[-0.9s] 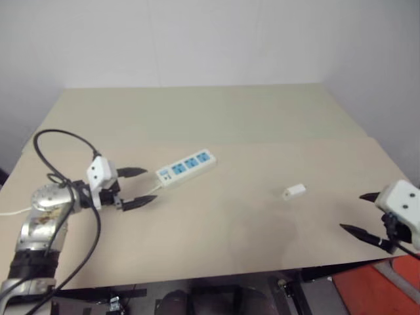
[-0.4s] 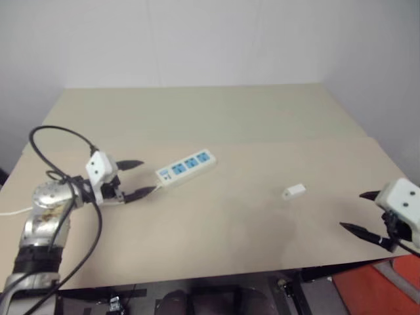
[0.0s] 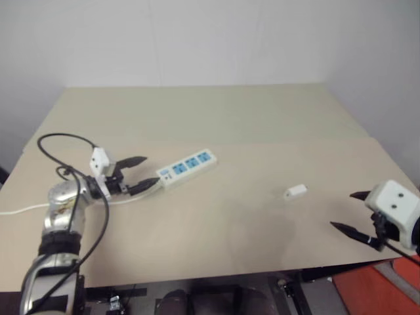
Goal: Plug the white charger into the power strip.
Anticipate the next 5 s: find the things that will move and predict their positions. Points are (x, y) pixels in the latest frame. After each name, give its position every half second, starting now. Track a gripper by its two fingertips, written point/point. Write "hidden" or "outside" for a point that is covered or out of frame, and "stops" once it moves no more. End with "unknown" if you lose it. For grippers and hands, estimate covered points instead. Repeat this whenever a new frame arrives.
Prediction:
white power strip with blue sockets: (186, 168) (186, 168) (186, 168) (188, 169) (189, 170) (198, 179) (211, 193) (210, 195) stops
white charger: (295, 192) (295, 192) (295, 192) (295, 192) (295, 192) (294, 191) (293, 190) (291, 190) (289, 190) (287, 188) (279, 180)
left gripper: (148, 157)/(160, 178) (161, 162)/(173, 182) (162, 167)/(175, 185) (164, 168)/(176, 185) (166, 168)/(177, 185) (175, 174)/(183, 193) (188, 185)/(192, 207) (186, 188)/(191, 211) stops
right gripper: (349, 196)/(329, 222) (356, 201)/(333, 228) (361, 202)/(339, 229) (361, 201)/(339, 228) (360, 200)/(338, 228) (338, 189)/(326, 218) (291, 171)/(303, 199) (278, 174)/(293, 198) (275, 177)/(292, 201) (273, 179)/(289, 201) (267, 173)/(280, 191)

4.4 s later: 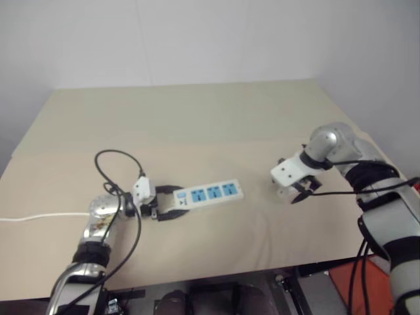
white power strip with blue sockets: (208, 194) (208, 194) (208, 194) (208, 197) (213, 211) (216, 217) (216, 218) (215, 219) stops
white charger: (288, 190) (281, 181) (273, 173) (254, 164) (213, 171) (201, 194) (202, 204) (203, 204) (203, 205) stops
left gripper: (184, 188)/(189, 211) (184, 188)/(189, 211) (183, 188)/(189, 211) (184, 190)/(188, 213) (188, 199)/(190, 225) (190, 204)/(192, 231) (190, 206)/(193, 232) (190, 207)/(192, 233) stops
right gripper: (274, 180)/(291, 203) (269, 174)/(282, 193) (263, 168)/(273, 183) (246, 158)/(250, 170) (208, 159)/(207, 169) (196, 182)/(195, 193) (196, 193)/(195, 205) (197, 193)/(197, 205) (196, 195)/(197, 206) (195, 197)/(196, 209) (194, 197)/(195, 210)

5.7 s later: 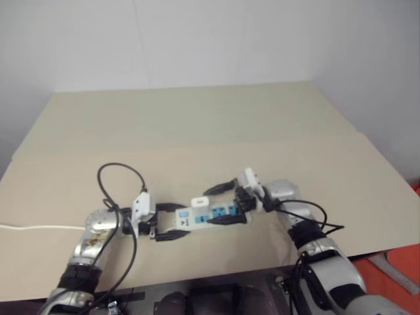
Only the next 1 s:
left gripper: (188, 207)/(191, 232) (186, 198)/(192, 225) (153, 173)/(157, 207)
right gripper: (203, 194)/(206, 221) (236, 165)/(233, 196) (291, 173)/(279, 201)

